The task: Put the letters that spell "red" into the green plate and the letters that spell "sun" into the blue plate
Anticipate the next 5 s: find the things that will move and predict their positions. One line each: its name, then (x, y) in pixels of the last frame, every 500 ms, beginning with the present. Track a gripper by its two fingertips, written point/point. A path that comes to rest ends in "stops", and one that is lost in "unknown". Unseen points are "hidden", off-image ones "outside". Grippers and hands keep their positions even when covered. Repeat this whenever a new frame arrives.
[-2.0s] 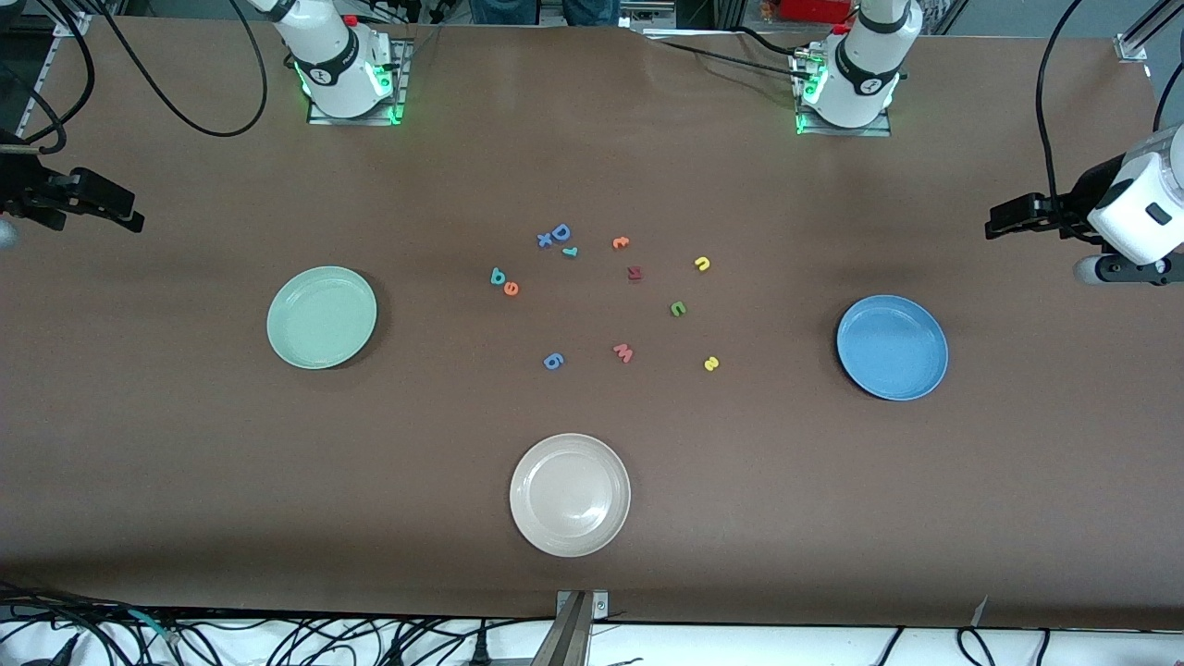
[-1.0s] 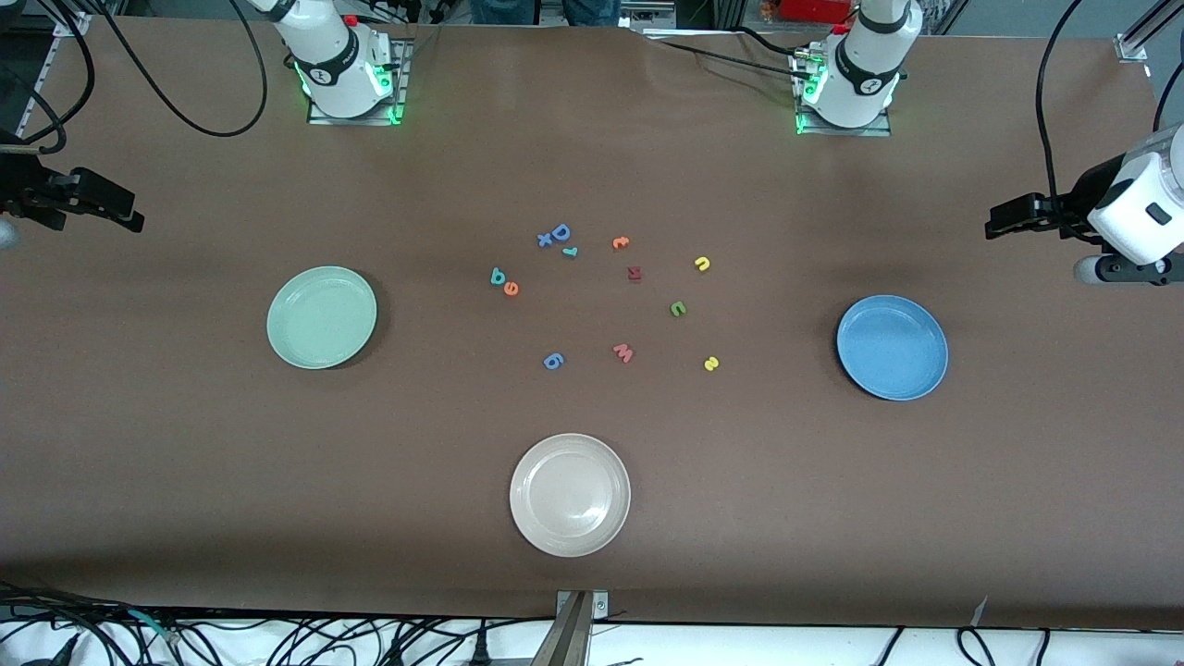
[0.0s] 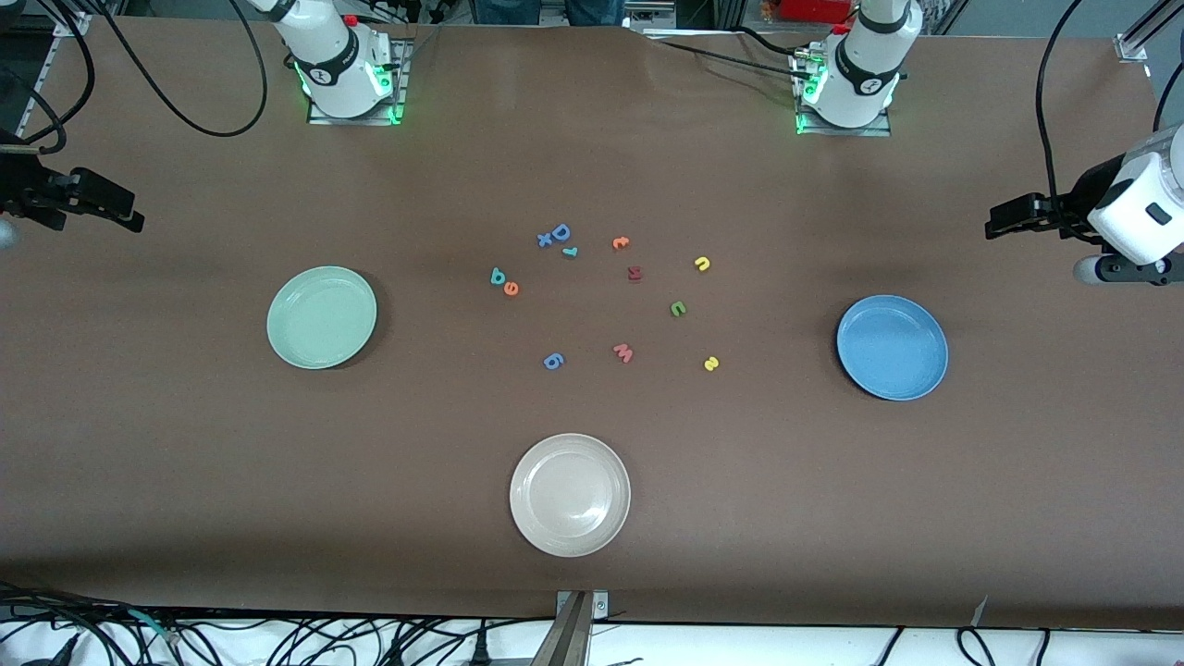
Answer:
robot's right gripper: (65, 223)/(137, 225) (65, 223)/(137, 225) (76, 225)/(149, 226) (167, 272)/(231, 266) (285, 289)/(346, 288) (392, 274)/(446, 283) (468, 254)/(516, 267) (527, 245)/(569, 259) (542, 253)/(584, 261) (549, 253)/(592, 256) (556, 257)/(590, 257)

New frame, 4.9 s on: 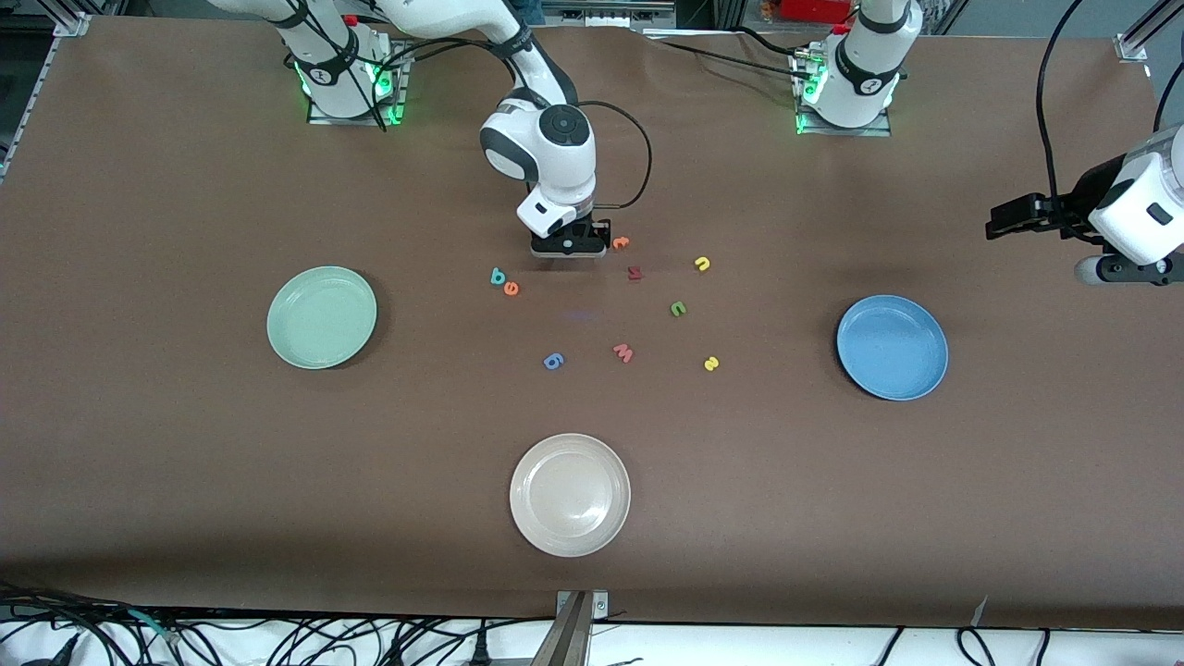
robot's left gripper: (989, 231)/(1058, 231) (988, 238)/(1056, 238) (984, 245)/(1051, 245) (980, 256)/(1046, 255) (975, 264)/(1040, 264) (974, 269)/(1040, 268) (899, 301)/(963, 302) (788, 344)/(846, 347) (734, 366)/(786, 366) (703, 367)/(752, 366) (691, 367)/(739, 366)
robot's right gripper: (553, 256)/(592, 257) (559, 256)/(584, 257) (559, 252)/(584, 253) (563, 254)/(588, 255) (563, 255)/(587, 255) (570, 255)/(583, 256) (549, 262)/(562, 263) (447, 285)/(462, 287) (344, 298)/(359, 297) (295, 297)/(310, 295) (303, 308)/(323, 306)

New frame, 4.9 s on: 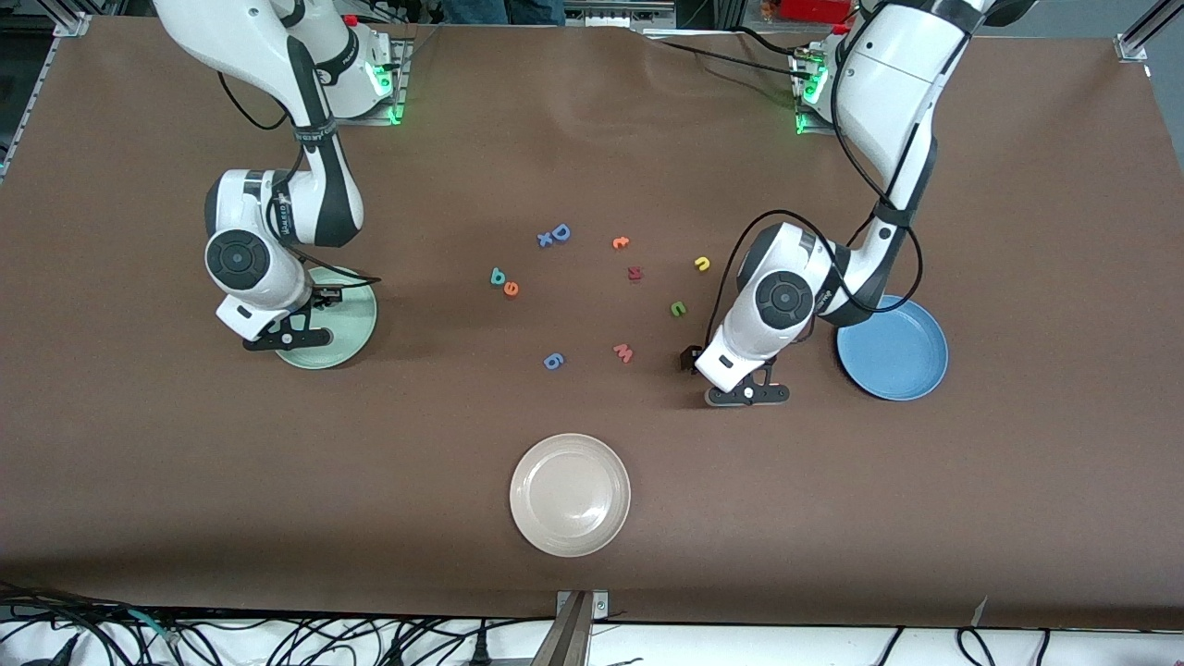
robot's left gripper: (693, 368)/(740, 367) (684, 362)/(730, 360) (686, 361)/(725, 360) (693, 363)/(718, 361) (696, 363)/(714, 362) (697, 363)/(711, 362) (712, 366)/(726, 365) (797, 369)/(813, 368) (885, 356)/(901, 359) (883, 353)/(927, 361) (892, 360)/(944, 369)
robot's right gripper: (301, 307)/(318, 306) (306, 309)/(353, 305) (400, 302)/(444, 296) (473, 303)/(514, 299) (479, 299)/(519, 297) (490, 296)/(522, 294) (502, 296)/(516, 295) (493, 299)/(508, 299) (405, 313)/(421, 312) (323, 325)/(339, 320) (308, 324)/(354, 308)

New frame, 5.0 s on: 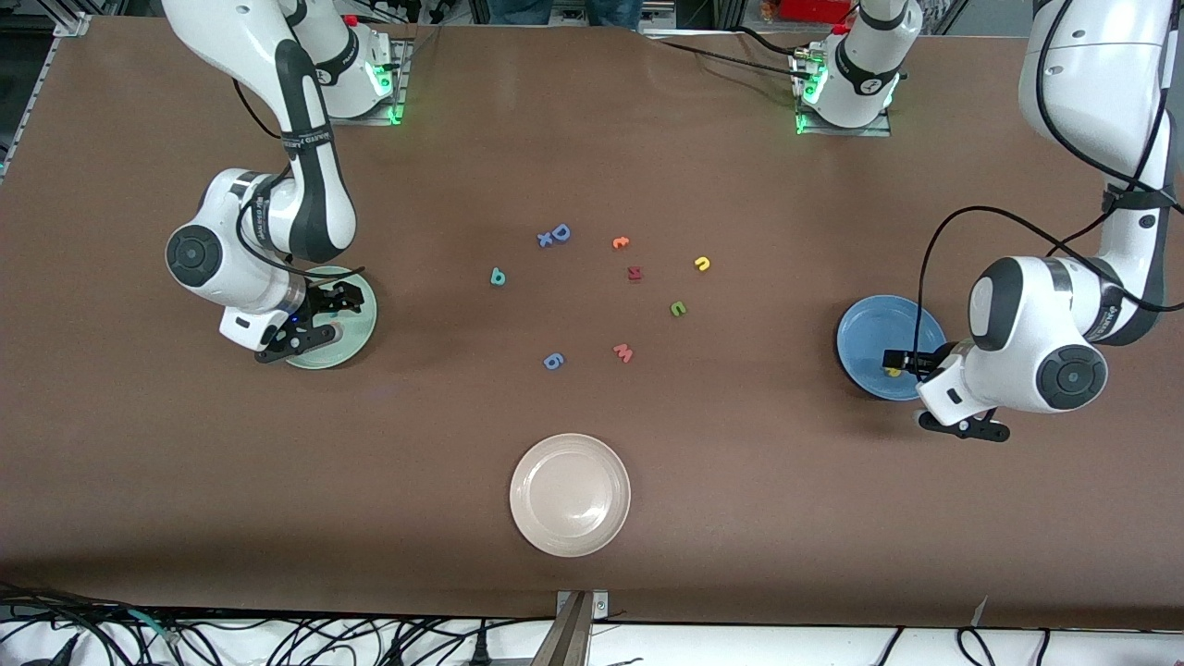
teal letter d: (498, 278) (498, 278) hidden hidden hidden (498, 278) (470, 282) (411, 292) (351, 303) (313, 310) (311, 313)
robot's left gripper: (892, 360)/(944, 369) (892, 359)/(946, 368) (834, 357)/(887, 361) (826, 356)/(880, 359) (820, 355)/(874, 358) (751, 351)/(804, 347) (676, 337)/(724, 327) (664, 320)/(708, 307) (656, 307)/(699, 291) (653, 306)/(693, 291) (656, 312)/(691, 300)
robot's right gripper: (308, 324)/(354, 308) (392, 298)/(438, 294) (453, 280)/(496, 293) (466, 280)/(504, 294) (480, 274)/(513, 289) (491, 275)/(512, 284) (490, 280)/(502, 285) (386, 287)/(400, 289) (304, 296)/(318, 296) (290, 298)/(322, 294) (282, 283)/(325, 272)

